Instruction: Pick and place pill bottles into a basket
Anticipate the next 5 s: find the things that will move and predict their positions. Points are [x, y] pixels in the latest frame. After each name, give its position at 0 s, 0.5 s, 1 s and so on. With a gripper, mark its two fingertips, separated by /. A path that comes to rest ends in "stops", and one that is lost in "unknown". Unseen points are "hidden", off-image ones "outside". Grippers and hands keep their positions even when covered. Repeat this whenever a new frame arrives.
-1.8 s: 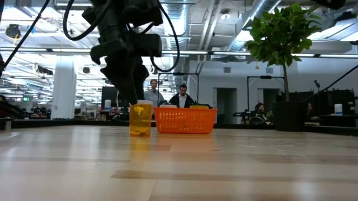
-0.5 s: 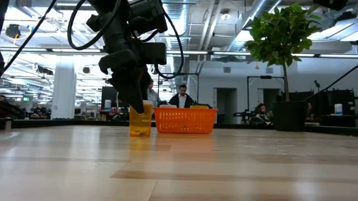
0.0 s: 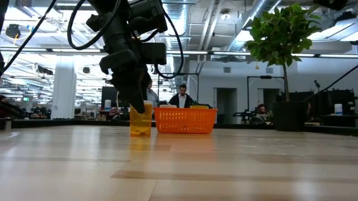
amber pill bottle with white cap: [141, 118] [140, 118] [162, 88] [180, 65] [181, 74] [185, 88] [185, 98] [185, 98] [185, 103] [185, 110] [185, 116]
robot's left gripper: [146, 114]/[143, 114] [145, 115]/[142, 113] [165, 83]/[163, 80] [181, 63]/[184, 59] [182, 73]/[185, 70] [186, 88]/[189, 87] [187, 93]/[189, 92] [187, 94]/[189, 93] [187, 97]/[189, 96] [186, 105]/[188, 105] [184, 106]/[186, 106]

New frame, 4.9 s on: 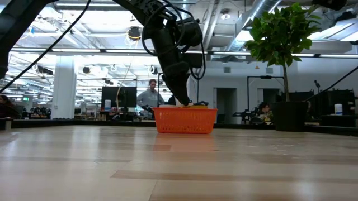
robot's left gripper: [185, 106]/[187, 105] [181, 95]/[182, 96] [169, 22]/[173, 15] outside outside [105, 6]/outside [105, 43]/[95, 19] [105, 54]/[96, 32] [101, 69]/[94, 47] [89, 97]/[82, 81] [89, 97]/[83, 81]
robot's right gripper: outside/[313, 3] outside/[313, 3] outside/[311, 5] outside outside outside outside/[305, 10] stops

